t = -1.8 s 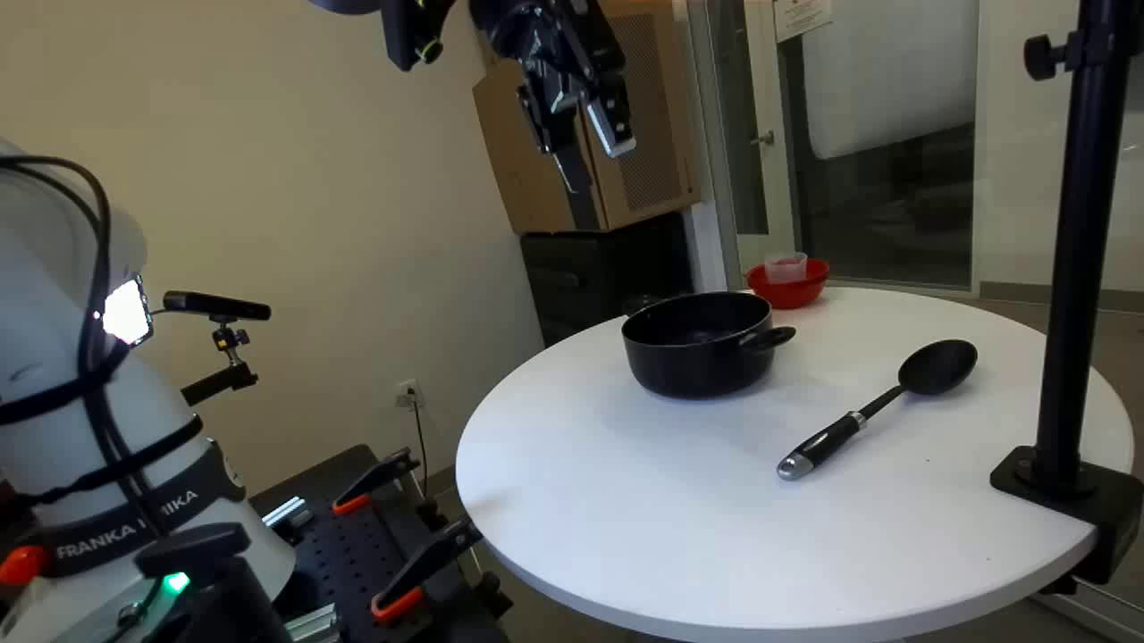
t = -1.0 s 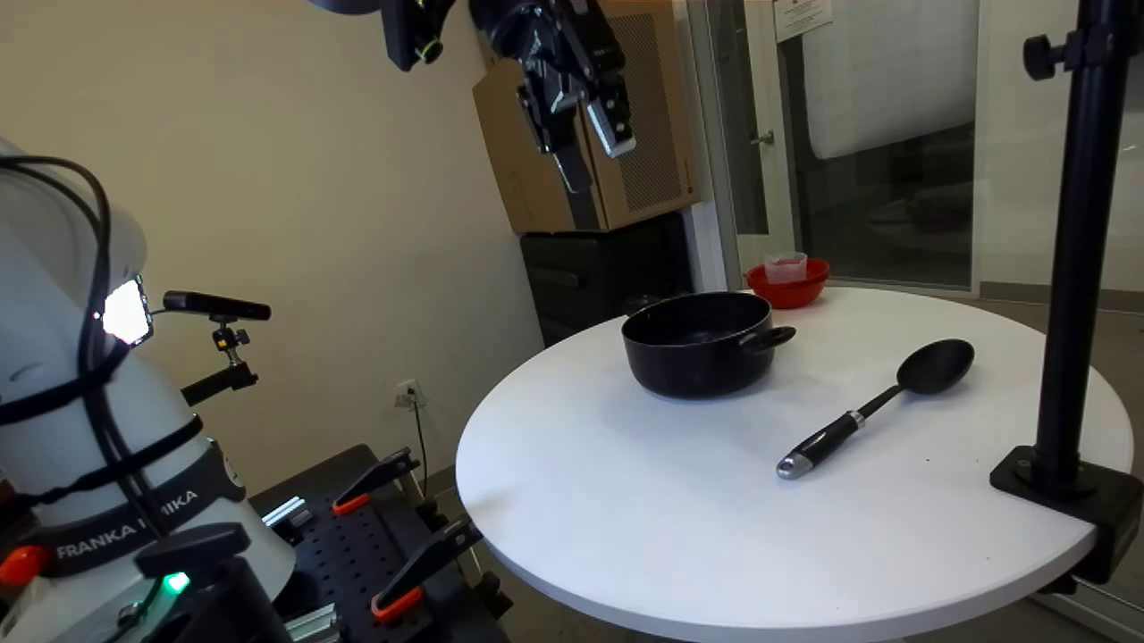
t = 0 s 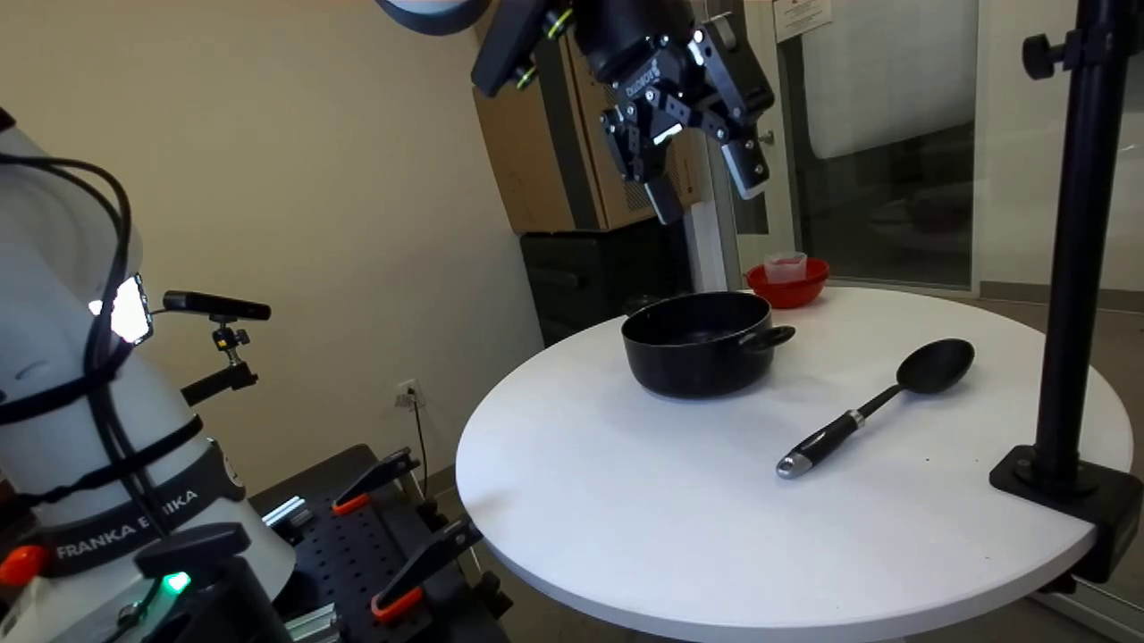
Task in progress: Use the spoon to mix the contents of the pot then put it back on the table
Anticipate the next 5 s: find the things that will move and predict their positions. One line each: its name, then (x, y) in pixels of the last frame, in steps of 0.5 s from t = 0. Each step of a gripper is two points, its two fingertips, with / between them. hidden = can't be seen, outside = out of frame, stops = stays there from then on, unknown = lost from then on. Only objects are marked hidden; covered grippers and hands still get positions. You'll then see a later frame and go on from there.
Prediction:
black serving spoon: (883, 402) (881, 402) (883, 402) (883, 402) (883, 402) (883, 402) (883, 402) (882, 402) (879, 401) (874, 397) (849, 347)
gripper: (759, 194)/(682, 220) (761, 222)/(683, 244) (827, 293)/(743, 310) (843, 360)/(760, 368) (855, 353)/(771, 364) (810, 384)/(738, 389) (821, 452)/(752, 439) (862, 478)/(788, 457) (856, 470)/(789, 453) (836, 457)/(809, 451) (818, 440)/(793, 434)

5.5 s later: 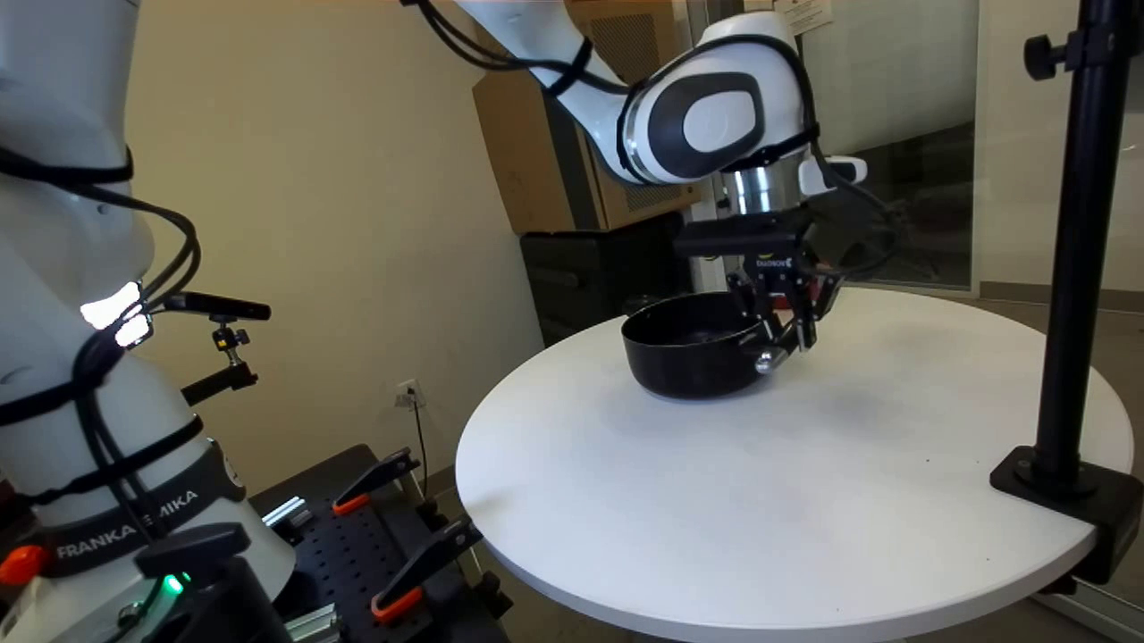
black serving spoon: (826, 300) (775, 264) (711, 243) (719, 256) (726, 270) (707, 264) (702, 267) (709, 279) (699, 291) (673, 303) (663, 305)
gripper: (806, 350)/(782, 347) (760, 306)/(736, 305) (710, 258)/(686, 263) (701, 218)/(678, 230) (738, 234)/(719, 250) (729, 230)/(716, 246) (705, 214)/(700, 226) (718, 222)/(719, 232) (710, 243)/(711, 256) (672, 264)/(671, 280) (655, 273)/(652, 290)

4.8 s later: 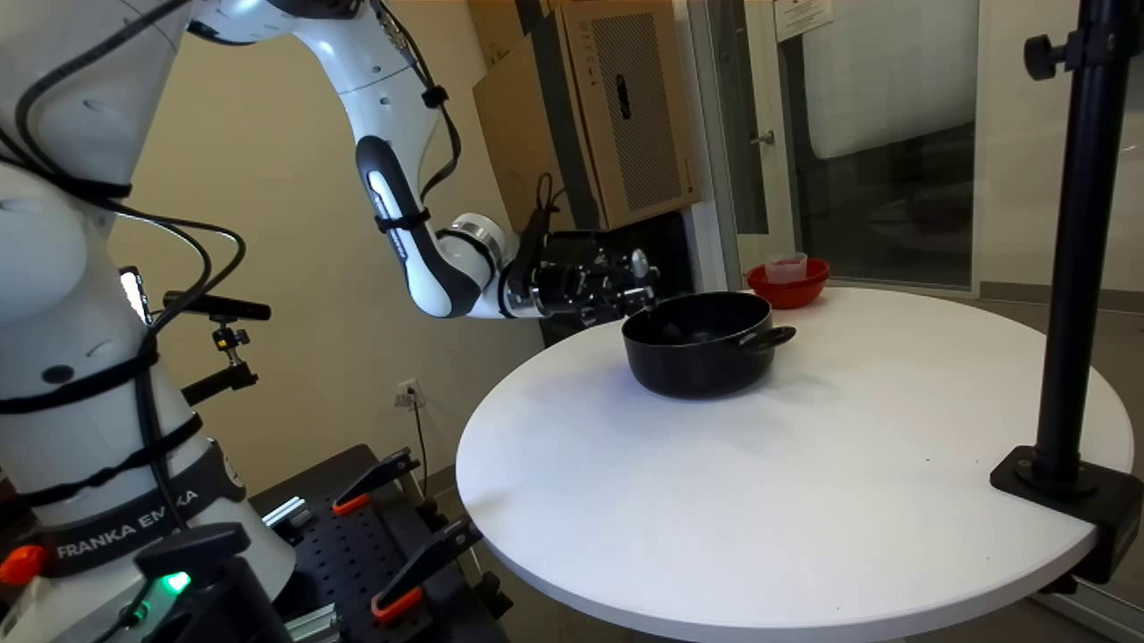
black serving spoon: (658, 311) (671, 297) (715, 275) (700, 289) (677, 308) (665, 316) (666, 312) (694, 304) (713, 298) (704, 302) (681, 309)
gripper: (658, 272)/(655, 289) (668, 264)/(663, 282) (711, 225)/(705, 247) (725, 229)/(717, 251) (704, 259)/(696, 279) (665, 282)/(658, 299) (671, 277)/(664, 294) (710, 267)/(700, 286) (740, 258)/(729, 278) (722, 265)/(712, 284) (694, 278)/(686, 296)

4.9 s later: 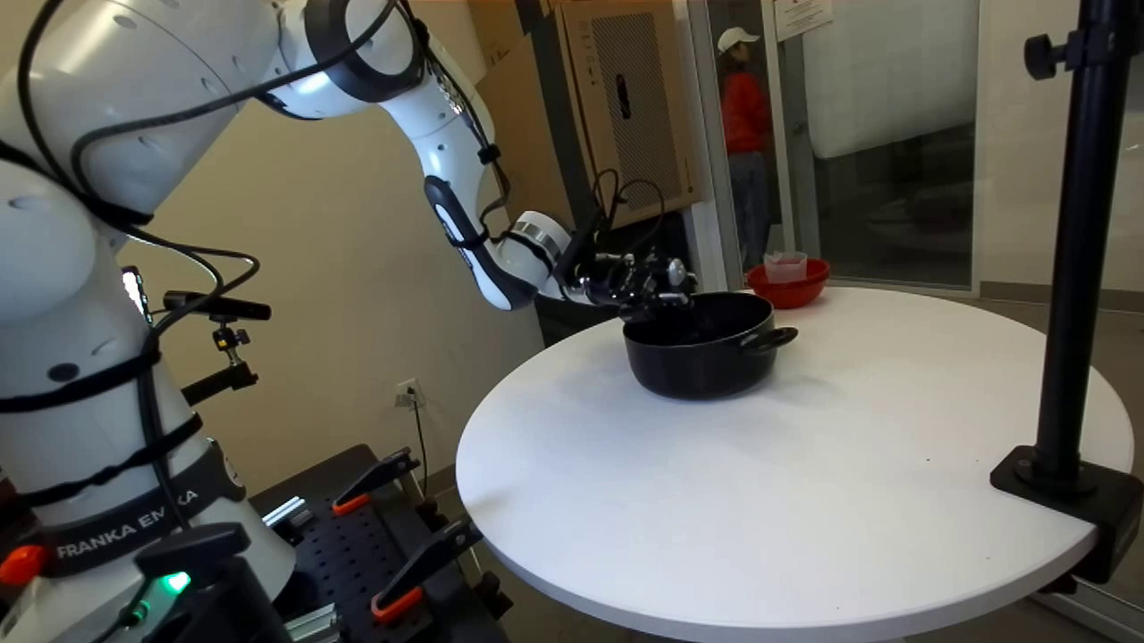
black serving spoon: (683, 309) (671, 312) (680, 328) (680, 351) (672, 361) (668, 347) (679, 310) (688, 279) (698, 262) (695, 253) (690, 267)
black cooking pot: (701, 345) (699, 343) (693, 348) (682, 354) (677, 357) (677, 357) (677, 357) (680, 356) (686, 352) stops
gripper: (696, 277)/(688, 295) (685, 290)/(677, 307) (699, 318)/(687, 335) (707, 374)/(688, 388) (695, 399)/(672, 409) (686, 376)/(663, 385) (710, 327)/(688, 339) (706, 274)/(691, 293) (699, 239)/(692, 261) (688, 213)/(687, 236) (683, 227)/(681, 250)

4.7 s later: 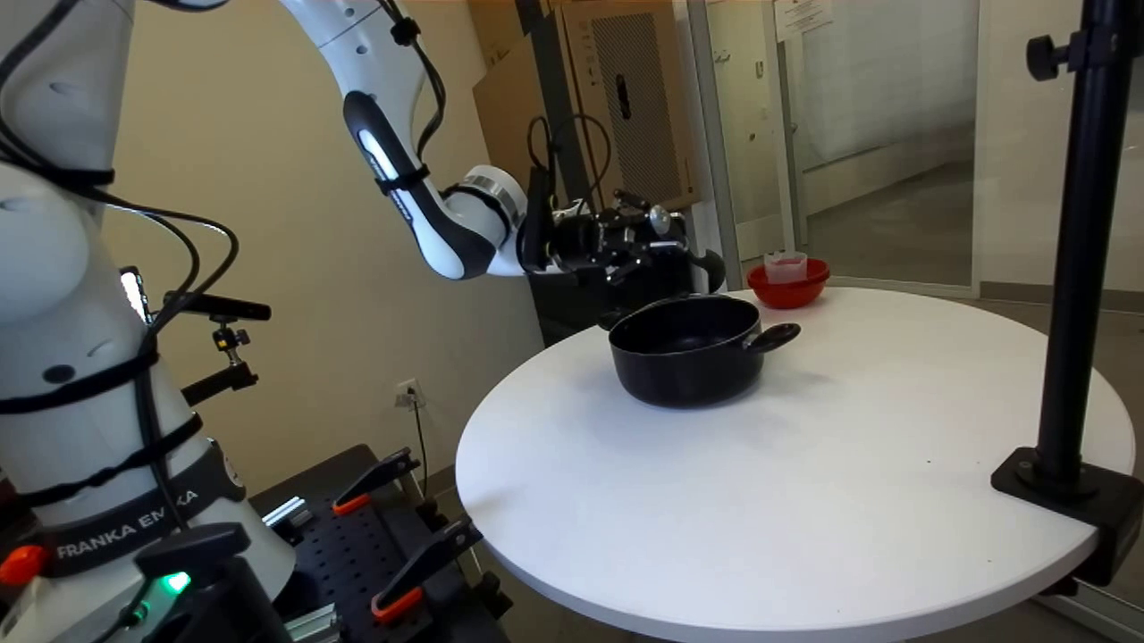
black serving spoon: (690, 252) (691, 280) (692, 309) (675, 323) (660, 332) (663, 308) (671, 287) (695, 277) (707, 278) (683, 310) (660, 327)
black cooking pot: (688, 350) (688, 350) (688, 350) (679, 355) (670, 359) stops
gripper: (682, 217)/(681, 240) (692, 241)/(688, 263) (704, 270)/(698, 293) (691, 310)/(683, 330) (669, 312)/(661, 331) (652, 280)/(643, 298) (681, 245)/(672, 264) (711, 225)/(701, 246) (719, 230)/(708, 251) (701, 284)/(688, 304) (681, 301)/(668, 320)

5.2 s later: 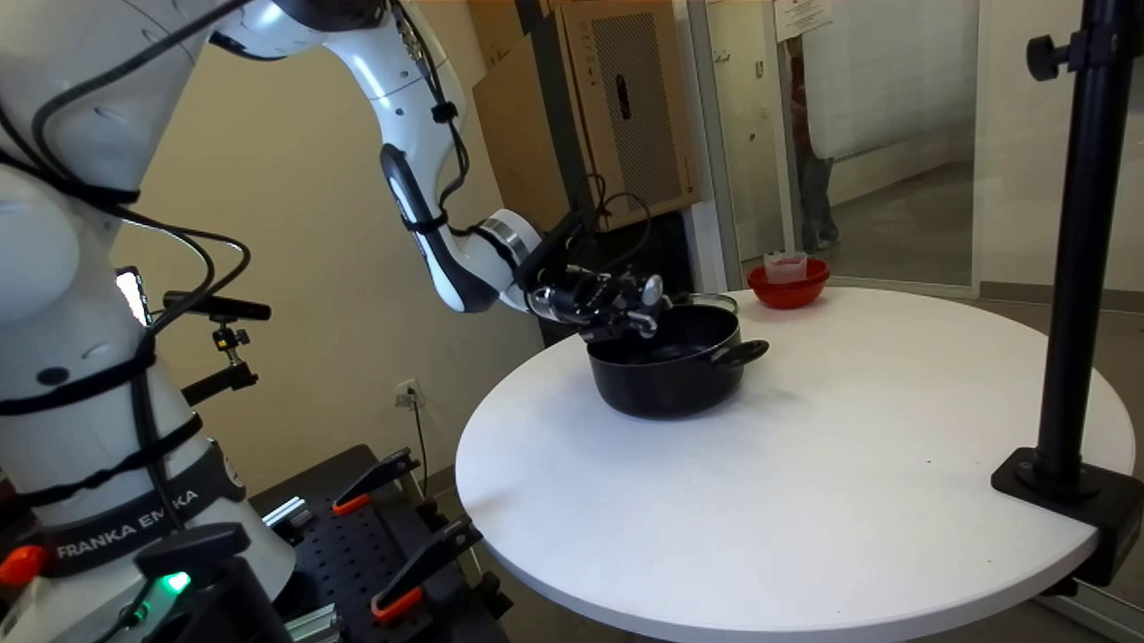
black serving spoon: (651, 329) (649, 312) (675, 302) (686, 300) (663, 311) (640, 322) (655, 311) (686, 296) (686, 295) (661, 303) (636, 311)
gripper: (671, 301)/(659, 319) (658, 283)/(647, 300) (685, 264)/(675, 282) (711, 270)/(698, 291) (675, 311)/(662, 329) (651, 304)/(639, 321) (668, 276)/(657, 293) (700, 261)/(689, 280) (711, 238)/(700, 258) (685, 239)/(676, 258) (653, 276)/(645, 294)

